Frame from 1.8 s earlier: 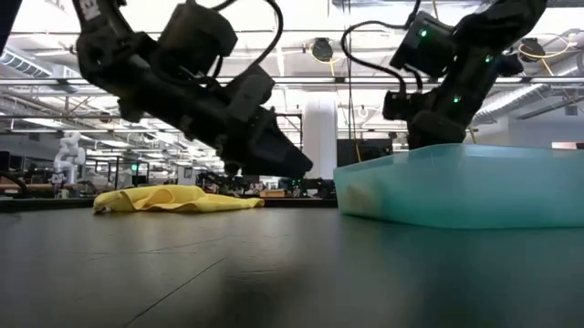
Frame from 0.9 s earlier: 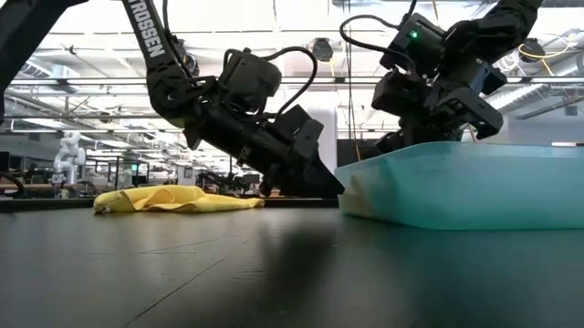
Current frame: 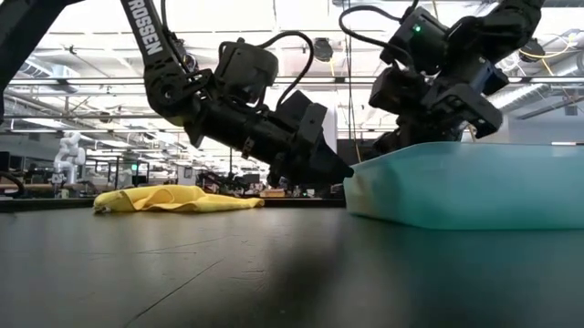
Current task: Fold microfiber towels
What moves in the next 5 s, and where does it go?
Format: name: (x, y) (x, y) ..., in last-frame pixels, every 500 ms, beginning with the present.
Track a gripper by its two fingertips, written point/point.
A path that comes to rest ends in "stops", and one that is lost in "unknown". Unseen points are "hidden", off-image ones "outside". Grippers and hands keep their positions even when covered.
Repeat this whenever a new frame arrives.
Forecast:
right gripper: (381, 180)/(401, 187) (381, 157)/(394, 162) (447, 111)/(471, 134) (443, 187)/(465, 191) (402, 157)/(412, 161) (406, 160)/(415, 165) (409, 164)/(419, 168) (402, 178)/(414, 183) (389, 179)/(406, 186) (396, 160)/(409, 167) (397, 167)/(410, 172)

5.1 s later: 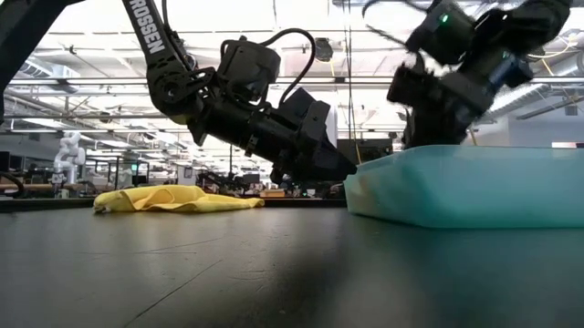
blue microfiber towel: (443, 193) (444, 193) (446, 193) (447, 193) (452, 193) (443, 175) (452, 195) stops
right gripper: (397, 169)/(411, 174) (403, 169)/(417, 174) (409, 169)/(424, 175) (415, 169)/(431, 175) (433, 178)/(452, 182) (412, 136)/(422, 140) (427, 178)/(442, 182) (422, 171)/(436, 176) (406, 159)/(417, 164) (398, 186)/(411, 191) (393, 171)/(405, 176)

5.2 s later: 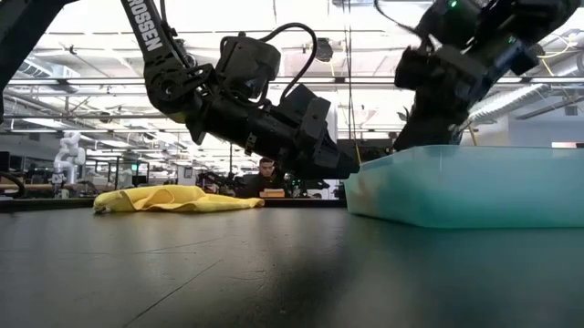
blue microfiber towel: (452, 199) (458, 200) (464, 201) stops
pink microfiber towel: hidden hidden hidden hidden hidden hidden hidden hidden (511, 114) (442, 139) (326, 181)
left gripper: (360, 166)/(352, 174) (360, 166)/(352, 174) (360, 166)/(352, 174) (339, 160)/(332, 168) (287, 144)/(281, 151) (236, 128)/(230, 135) (207, 114)/(202, 122) (203, 105)/(197, 113) (205, 89)/(200, 97) (197, 67)/(192, 75) (186, 46)/(179, 54)
right gripper: (388, 156)/(398, 161) (401, 166)/(412, 171) (414, 176)/(427, 181) (434, 163)/(447, 173) (464, 116)/(478, 138) (494, 70)/(508, 103) outside outside outside outside (310, 113)/(318, 123)

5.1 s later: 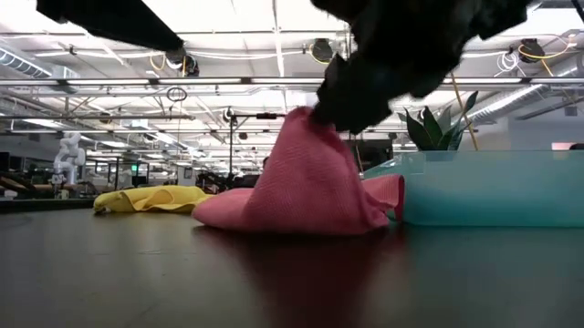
translucent teal plastic bin: (484, 188) (484, 188) (484, 188) (484, 188) (497, 190) (501, 190) stops
blue microfiber towel: (467, 202) hidden hidden (467, 202) (486, 201) (493, 201) stops
pink microfiber towel: (303, 190) (347, 209) (374, 220) (182, 216) (182, 216) (185, 211) (187, 209) (187, 209) (187, 210) (187, 210) (189, 199)
left gripper: (183, 42)/(177, 49) (289, 62)/(283, 73) (329, 178)/(297, 173) (161, 111)/(140, 112) (177, 116)/(164, 118) (138, 155)/(128, 165) (124, 164)/(114, 176) (171, 87)/(163, 95) (220, 59)/(212, 62) (244, 131)/(232, 132) (243, 186)/(228, 190)
right gripper: (310, 113)/(318, 123) (384, 86)/(401, 101) (443, 132)/(457, 142) (395, 138)/(402, 144) (382, 179)/(391, 181) (351, 173)/(362, 184) (311, 172)/(319, 187) (294, 146)/(300, 155) (302, 89)/(308, 94) (335, 33)/(340, 42) (353, 42)/(359, 52)

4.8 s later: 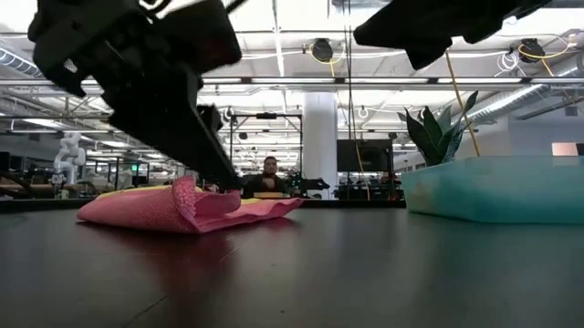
pink microfiber towel: (187, 210) (193, 184) (198, 158) (204, 169) (203, 183) (213, 144) (210, 96) (256, 178) (274, 211) (274, 211) (262, 209)
left gripper: (243, 186)/(228, 190) outside outside outside (163, 8)/(151, 8) outside outside (209, 165)/(200, 167) (212, 183)/(198, 186) (212, 199)/(197, 203) (200, 179)/(191, 184)
right gripper: (353, 34)/(359, 44) (352, 54)/(359, 63) (352, 74)/(359, 83) (361, 115)/(375, 128) (366, 161)/(382, 173) (390, 135)/(402, 150) (418, 41)/(438, 73) (406, 113)/(418, 128) (401, 142)/(410, 150) (400, 141)/(409, 149) (381, 150)/(390, 157)

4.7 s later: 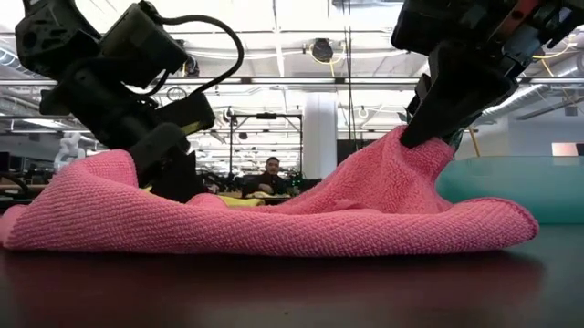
pink microfiber towel: (274, 211) (255, 207) (224, 209) (215, 210) (215, 210) (216, 210) (220, 210) (231, 208) (242, 206) stops
left gripper: (210, 201)/(196, 205) (194, 165)/(187, 169) (177, 171)/(170, 177) (173, 182)/(163, 187) (169, 194)/(158, 198) (167, 202)/(155, 206) (164, 200)/(153, 204) (160, 198)/(148, 202) (157, 194)/(146, 198) (145, 200)/(134, 203) (142, 205)/(131, 208)
right gripper: (400, 140)/(408, 148) (369, 156)/(377, 163) (357, 152)/(366, 163) (322, 177)/(331, 184) (344, 166)/(353, 171) (337, 169)/(347, 175) (304, 190)/(315, 196) (333, 177)/(342, 184) (361, 164)/(367, 172) (361, 158)/(368, 166) (361, 158)/(368, 167)

